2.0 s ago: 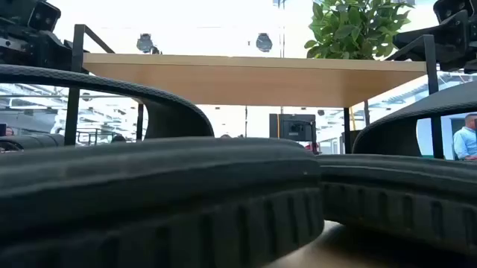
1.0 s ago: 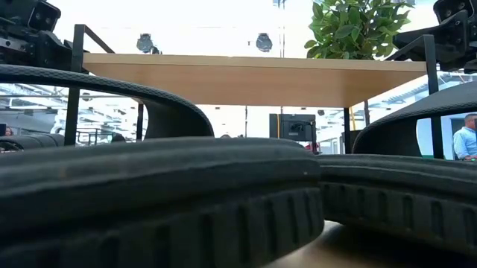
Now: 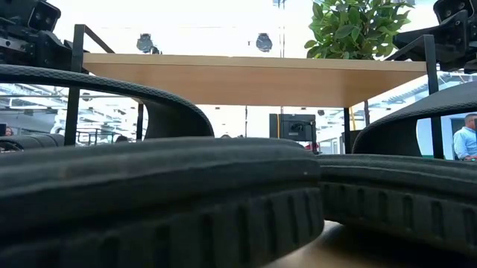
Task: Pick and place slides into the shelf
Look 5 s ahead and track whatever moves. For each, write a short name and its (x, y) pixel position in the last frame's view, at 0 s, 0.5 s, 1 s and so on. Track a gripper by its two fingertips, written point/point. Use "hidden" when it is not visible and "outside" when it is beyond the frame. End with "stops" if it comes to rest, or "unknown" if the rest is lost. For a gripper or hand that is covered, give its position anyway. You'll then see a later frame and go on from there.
robot's left gripper: (104, 65)/(102, 64) (104, 65)/(102, 64) (104, 65)/(102, 64) (104, 65)/(102, 64) (106, 53)/(104, 52) (106, 10)/(104, 9) outside outside outside outside outside
robot's right gripper: (397, 55)/(396, 55) (397, 53)/(397, 54) (397, 47)/(397, 47) (405, 13)/(405, 13) (427, 1)/(426, 1) (418, 2)/(417, 2) outside outside outside outside outside

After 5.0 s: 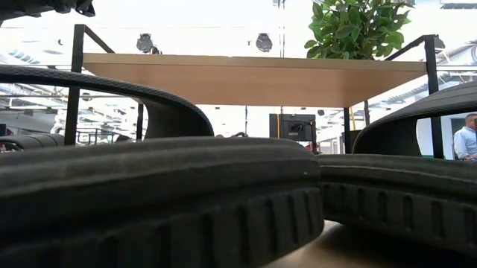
black slide sandal: (425, 173) (425, 173) (425, 173) (425, 173) (425, 173) (425, 173) (425, 173) (423, 169) (417, 160) (409, 154) (402, 123)
robot's left gripper: outside outside outside outside outside outside (383, 10)/(415, 4) (388, 72)/(409, 121) (402, 61)/(426, 108) (402, 91)/(416, 133) (418, 83)/(419, 86)

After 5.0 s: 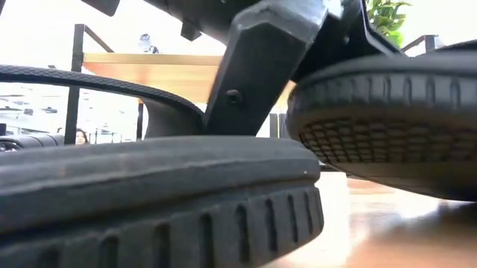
black slide sandal: (402, 123) (451, 15) hidden hidden (306, 7) (309, 13) (316, 19) (314, 18) hidden (363, 4) (261, 4)
robot's left gripper: (418, 83)/(419, 86) outside outside outside outside outside outside outside outside outside outside

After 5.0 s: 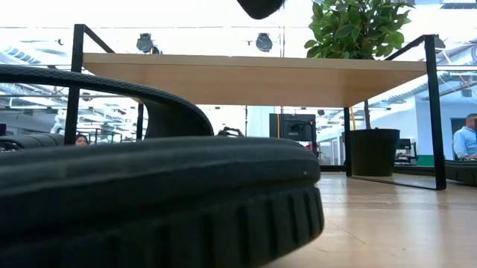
black slide sandal: (261, 4) (261, 21) (266, 23) (282, 24) (281, 29) (283, 38) (289, 40) (292, 43) stops
robot's left gripper: outside outside (248, 3)/(248, 3) outside (258, 8)/(258, 8) (266, 37)/(266, 37) (277, 36)/(278, 37) (275, 28)/(282, 40) outside outside outside

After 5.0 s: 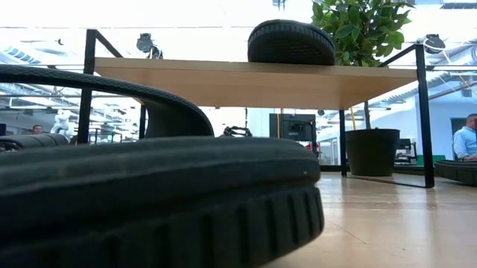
robot's left gripper: outside outside outside outside (142, 5)/(142, 4) (142, 3)/(142, 3) (142, 8)/(142, 8) (142, 8)/(142, 8) (144, 13)/(143, 13) stops

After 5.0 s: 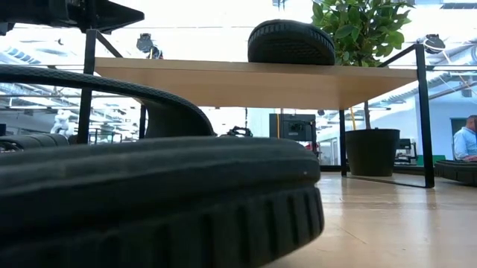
robot's left gripper: (144, 15)/(143, 15) (144, 17)/(143, 16) (144, 17)/(143, 16) (144, 16)/(143, 16) (144, 16)/(143, 16) (143, 16)/(143, 16) (144, 16)/(143, 16) (159, 16)/(159, 15) (168, 20)/(167, 20) stops
robot's right gripper: outside outside (295, 18)/(303, 1) (288, 34)/(297, 13) (290, 29)/(291, 26) (293, 7)/(293, 7) outside outside (408, 9)/(407, 10) (421, 77)/(421, 77) (399, 77)/(399, 77)

